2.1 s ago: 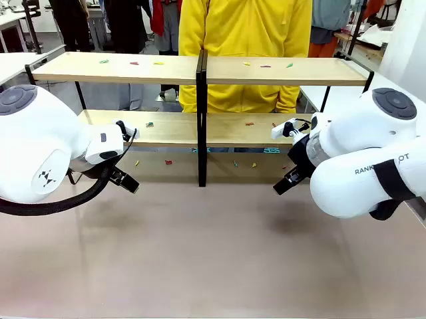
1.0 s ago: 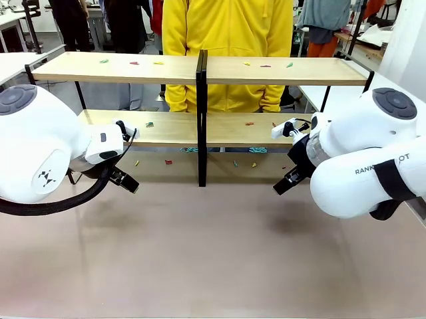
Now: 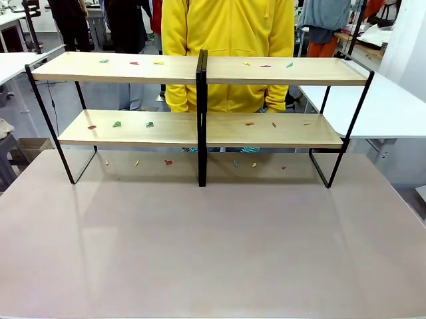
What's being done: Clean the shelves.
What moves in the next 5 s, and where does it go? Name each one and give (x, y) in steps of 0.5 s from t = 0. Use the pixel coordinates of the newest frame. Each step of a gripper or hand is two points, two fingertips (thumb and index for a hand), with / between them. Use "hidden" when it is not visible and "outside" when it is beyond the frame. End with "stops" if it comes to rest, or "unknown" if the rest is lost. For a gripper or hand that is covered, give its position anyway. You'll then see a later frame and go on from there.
turquoise microfiber duster: (250, 145) (238, 101) (240, 22) hidden hidden hidden (285, 9) (286, 11) (288, 7) (288, 10) (288, 13)
hand on the right: outside (245, 98)/(250, 110) (232, 16)/(236, 25) outside outside outside (263, 13)/(257, 19) (264, 12)/(258, 18) (265, 9)/(258, 15) (266, 11)/(260, 16) (267, 12)/(262, 18)
robot's left gripper: outside outside outside outside (10, 60)/outside (20, 52)/outside (22, 50)/outside (22, 50)/outside (22, 50)/outside (27, 55)/outside (27, 71)/(2, 57)
robot's right gripper: outside outside outside outside outside outside outside outside outside outside/(424, 51) outside/(425, 51)

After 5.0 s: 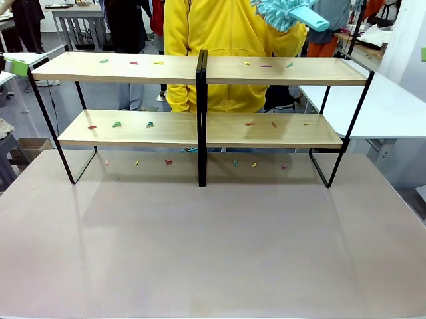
turquoise microfiber duster: (191, 145) (191, 145) (191, 145) (191, 145) (191, 145) (191, 145) (191, 145) (191, 145) (193, 145) (195, 145) (202, 145)
hand on the right: (267, 12)/(262, 18) outside outside outside outside outside outside outside outside outside (273, 24)/(265, 30)
robot's left gripper: (27, 71)/(2, 57) (38, 72)/(13, 58) stops
robot's right gripper: outside/(425, 51) outside/(419, 52) outside/(414, 53) (417, 60)/(400, 57) (415, 61)/(398, 59) (404, 59)/(394, 47) (357, 33)/outside (331, 52)/(327, 16) (296, 33)/(291, 8) (296, 28)/(293, 14) (296, 25)/(295, 20)

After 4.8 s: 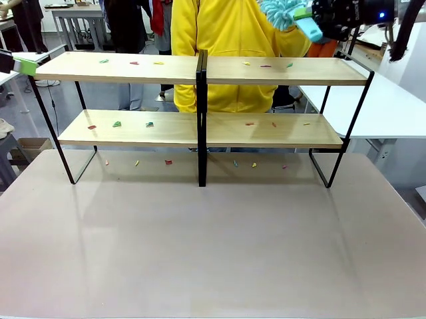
turquoise microfiber duster: (288, 13) (292, 13) (348, 11) (391, 21) (382, 78) (373, 135) hidden hidden hidden hidden hidden
turquoise microfiber duster: (198, 145) (208, 145) hidden hidden hidden (233, 123) (225, 122) (216, 105) (215, 132) (216, 141) (240, 142)
hand on the left: (197, 145)/(194, 150) outside outside (188, 146)/(185, 152) outside outside outside outside (220, 100)/(213, 105) (228, 110)/(220, 113) (249, 110)/(241, 114)
hand on the right: (285, 20)/(273, 24) (256, 31)/(254, 40) (263, 96)/(264, 103) (269, 148)/(272, 153) outside outside outside outside outside outside outside
robot's right gripper: (296, 26)/(294, 18) (298, 24)/(297, 19) (350, 1)/outside outside outside outside outside outside outside outside outside

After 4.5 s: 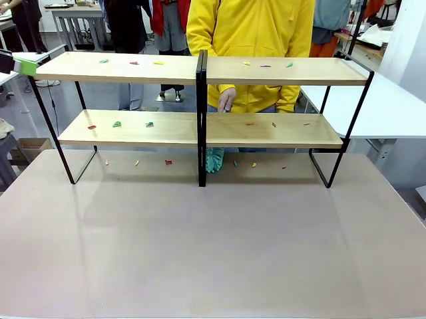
turquoise microfiber duster: hidden hidden hidden (263, 205) (234, 210) (212, 209) (201, 197) (194, 188) (185, 181) (180, 176) (177, 174)
turquoise microfiber duster: (216, 141) (240, 142) (263, 142) (290, 145) (298, 137) (294, 130) (272, 125) (255, 125) hidden hidden hidden
teal paper scrap: (236, 163) hidden hidden hidden hidden hidden hidden hidden (345, 166) stops
yellow paper scrap: (254, 165) hidden hidden (304, 171) hidden hidden hidden hidden (339, 167) stops
hand on the left: (228, 110)/(220, 113) (249, 110)/(241, 114) (269, 111)/(262, 115) (288, 111)/(282, 116) (290, 108)/(286, 114) (283, 107)/(279, 113) (259, 107)/(255, 112) (241, 108)/(238, 114) outside outside outside
robot's right gripper: outside outside outside (309, 225)/(307, 225) (277, 242)/(274, 242) (238, 228)/(235, 229) (222, 219)/(218, 220) (217, 206)/(213, 207) (199, 200)/(195, 200) (196, 196)/(192, 195) (199, 194)/(196, 194)

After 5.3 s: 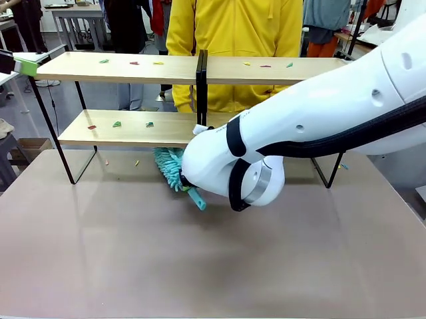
turquoise microfiber duster: (176, 173) (165, 173) (153, 174) (139, 176) (133, 182) (126, 188) (125, 219) (126, 217) (132, 184) (150, 199) (163, 185)
turquoise microfiber duster: hidden hidden (224, 19) (224, 34) (252, 38) (280, 42) hidden hidden (343, 60) (338, 37) (314, 49)
yellow paper scrap: (137, 163) hidden hidden hidden hidden hidden hidden (69, 281) (65, 286) stops
pink paper scrap: (107, 162) (107, 162) (107, 162) (107, 162) hidden hidden hidden hidden (59, 274) stops
yellow paper scrap: (247, 64) (247, 64) (247, 64) (247, 64) hidden hidden hidden hidden (389, 87) hidden hidden
red paper scrap: (266, 66) (266, 66) (266, 66) (266, 66) hidden hidden hidden hidden hidden (381, 183) (381, 183)
green paper scrap: (290, 65) (290, 65) (290, 65) (290, 65) hidden hidden hidden hidden (378, 88) (363, 156) (359, 173)
hand on the left: outside outside (214, 15)/(209, 27) (221, 20)/(215, 30) (246, 23)/(240, 32) (271, 25)/(265, 34) (293, 24)/(287, 33) (305, 22)/(300, 31) (310, 22)/(307, 31) (310, 25)/(308, 31) (294, 47)/(291, 51)
robot's right gripper: (190, 188)/(186, 188) (177, 190)/(174, 189) (168, 189)/(164, 189) (152, 191)/(148, 191) (141, 195)/(137, 195) (147, 200)/(143, 200) (170, 230)/(167, 231) (179, 225)/(177, 225) (193, 207)/(192, 207) (219, 225)/(218, 225) (223, 215)/(222, 215)

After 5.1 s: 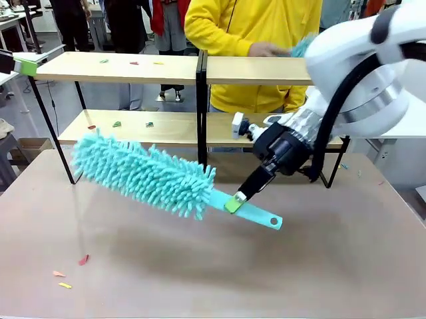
turquoise microfiber duster: (166, 181) (295, 98) (387, 40) (416, 26) (413, 29) (411, 32) (409, 35) (407, 39) (404, 43) (397, 59) (339, 118)
turquoise microfiber duster: (308, 53) hidden hidden hidden hidden hidden hidden hidden (261, 104) (291, 107) (308, 109)
hand on the left: (290, 52)/(286, 56) outside outside (193, 143)/(191, 149) (206, 128)/(203, 135) (218, 113)/(215, 121) (231, 99)/(227, 107) (244, 84)/(239, 92) (259, 74)/(254, 83) (277, 80)/(272, 88) outside
robot's right gripper: (226, 210)/(226, 210) (318, 168)/(320, 167) outside outside outside outside outside outside outside outside (413, 167)/(414, 169)

